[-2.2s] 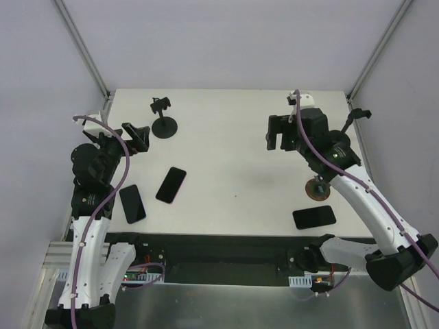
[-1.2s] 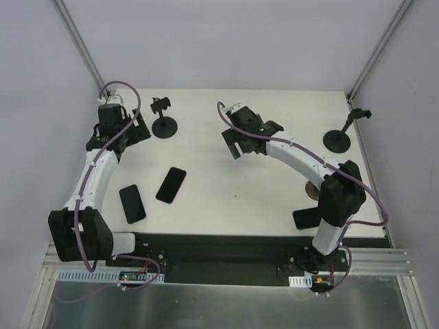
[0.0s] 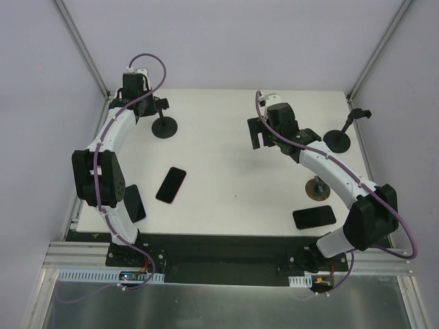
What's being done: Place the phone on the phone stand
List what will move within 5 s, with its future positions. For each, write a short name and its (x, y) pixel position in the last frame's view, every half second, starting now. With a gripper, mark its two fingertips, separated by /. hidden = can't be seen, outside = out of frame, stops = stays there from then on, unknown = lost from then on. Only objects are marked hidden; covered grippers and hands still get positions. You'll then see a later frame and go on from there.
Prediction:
black round-base phone stand: (163, 119) (182, 125) (210, 144) (229, 164) (231, 182) (233, 175) stops
robot's left gripper: (153, 110)/(155, 109) (169, 115)/(170, 115) (206, 134)/(207, 135) (217, 150)/(218, 150) (218, 171)/(220, 171) (214, 161)/(237, 166) (167, 159)/(190, 159) (166, 177)/(188, 182) (161, 180)/(182, 184) (162, 180)/(182, 185) (168, 183)/(180, 187)
robot's right gripper: (255, 139)/(278, 132) (253, 142)/(276, 135) (253, 142)/(276, 135) (255, 141)/(278, 135) (258, 140)/(280, 134) (262, 141)/(285, 136) (263, 141)/(286, 136) (266, 141)/(289, 137) (263, 142)/(286, 138) stops

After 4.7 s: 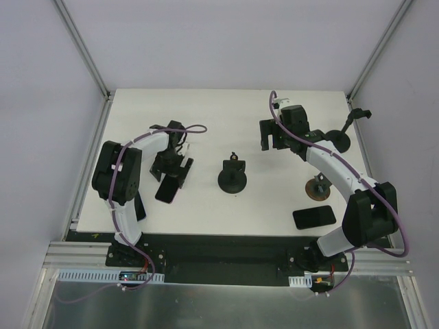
black phone with purple edge: (171, 185) (171, 185) (171, 175) (168, 163) (167, 154) (168, 151) (179, 144) (184, 150) (185, 153) stops
robot's left gripper: (163, 181)/(182, 187) (167, 182)/(181, 187) (166, 169)/(181, 172) (157, 152)/(174, 152) (157, 150)/(172, 144) (161, 152)/(175, 145) (163, 155)/(179, 153) (172, 143)/(183, 150) (186, 141)/(187, 147) (184, 136)/(185, 147) (189, 133)/(190, 136)
robot's right gripper: (263, 143)/(285, 139) (268, 140)/(291, 138) (263, 129)/(288, 129) (217, 142)/(239, 133) (175, 168)/(193, 153) (173, 167)/(178, 162) (186, 163)/(186, 162) (193, 168)/(193, 167) stops

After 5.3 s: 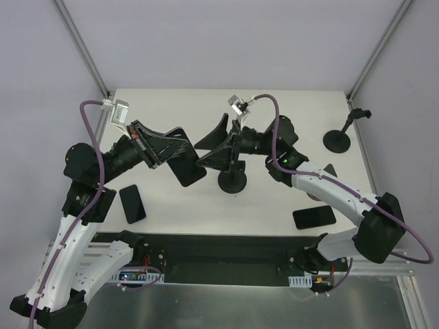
black round-base phone stand: (233, 175) (233, 175) (233, 175) (233, 175) (232, 175) (230, 176) (226, 178) (224, 182) (222, 183) stops
black phone with purple edge: (184, 157) (180, 175) (184, 186) (189, 190) (190, 190) (205, 186) (225, 182) (238, 180) (240, 176) (236, 173) (233, 173)
robot's left gripper: (186, 138)/(187, 138) (176, 159)/(177, 160) (200, 174)/(200, 175) (198, 174)/(199, 175) (200, 175)/(201, 175) (215, 171)/(216, 172) (235, 179)/(235, 181) (254, 175)/(253, 177) (251, 171)/(250, 173) (248, 167)/(247, 169) (243, 166)/(242, 167)
robot's right gripper: (196, 161)/(195, 146) (222, 143)/(242, 137) (239, 168)/(257, 165) (241, 168)/(250, 166) (239, 166)/(245, 164) (243, 164)/(243, 164) (235, 165)/(236, 164) stops

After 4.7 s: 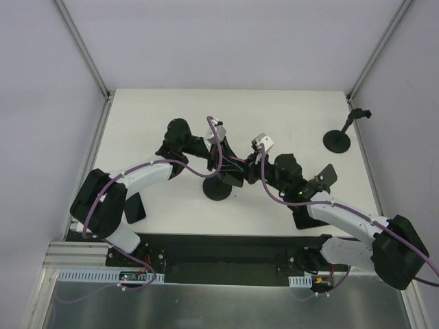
black round-base phone stand: (220, 183) (222, 183) (223, 179) (213, 172) (224, 201) (239, 211) (248, 209) stops
black phone with purple edge: (234, 172) (232, 171) (229, 162) (217, 156) (225, 188) (243, 199) (252, 200) stops
robot's left gripper: (244, 165)/(244, 167) (238, 161)/(238, 163) (237, 156)/(238, 158) (221, 144)/(222, 145) (234, 184)/(234, 186) (257, 196)/(257, 197) (264, 198)/(263, 200) (264, 187)/(265, 200) (231, 164)/(244, 190) (184, 167)/(204, 183) (188, 166)/(207, 187)
robot's right gripper: (234, 164)/(234, 164) (234, 164)/(234, 164) (243, 171)/(244, 171) (243, 166)/(270, 162) (270, 161)/(294, 161) (270, 164)/(294, 163) (274, 164)/(297, 165) (273, 164)/(296, 165) (280, 163)/(303, 168) (323, 161)/(347, 175) (329, 174)/(347, 184)

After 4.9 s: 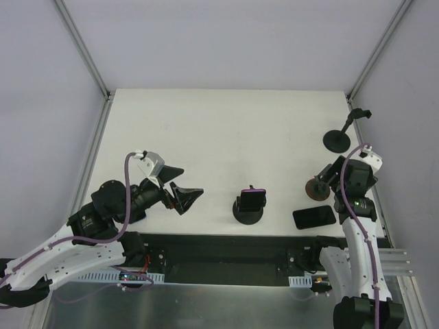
grey phone stand with wooden base: (320, 184) (319, 184) (316, 181) (279, 158) (227, 162) (210, 199) (208, 207) stops
robot's left gripper: (185, 169)/(203, 189) (203, 157)/(219, 184) (198, 161)/(215, 187) (182, 152)/(205, 172) (133, 146)/(162, 153) (129, 145)/(159, 150) (131, 145)/(162, 149) (131, 144)/(162, 149) (134, 144)/(164, 149) (142, 149)/(172, 151) (125, 183)/(150, 175)
robot's right gripper: (331, 173)/(350, 185) (326, 171)/(335, 174) (325, 170)/(325, 170) (289, 132)/(289, 132) (214, 165)/(214, 165) (197, 199)/(197, 199) (203, 201)/(203, 200) (201, 201)/(201, 200) (202, 202)/(203, 194) (195, 177)/(205, 154) (232, 146)/(248, 129)

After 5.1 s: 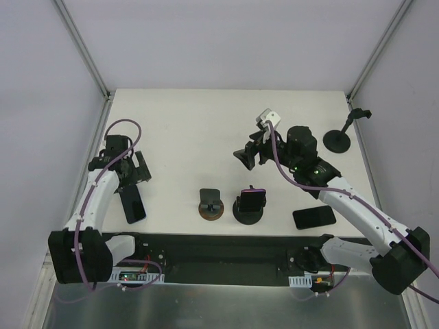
black phone with blue edge: (132, 204) (132, 204) (135, 204) (142, 205) (143, 205) (145, 205) (152, 204) (160, 200) (160, 200) (160, 200) (160, 186)
robot's left gripper: (122, 188)/(147, 179) (121, 199)/(144, 188) (126, 202)/(144, 193) (139, 200)/(158, 191) (133, 199)/(157, 192) (137, 197)/(161, 194) (145, 197)/(162, 194) (150, 200)/(173, 192) (151, 202)/(172, 198) (154, 201)/(171, 198) (154, 178)/(172, 174)
robot's right gripper: (234, 152)/(249, 136) (246, 155)/(261, 136) (248, 155)/(263, 136) stops

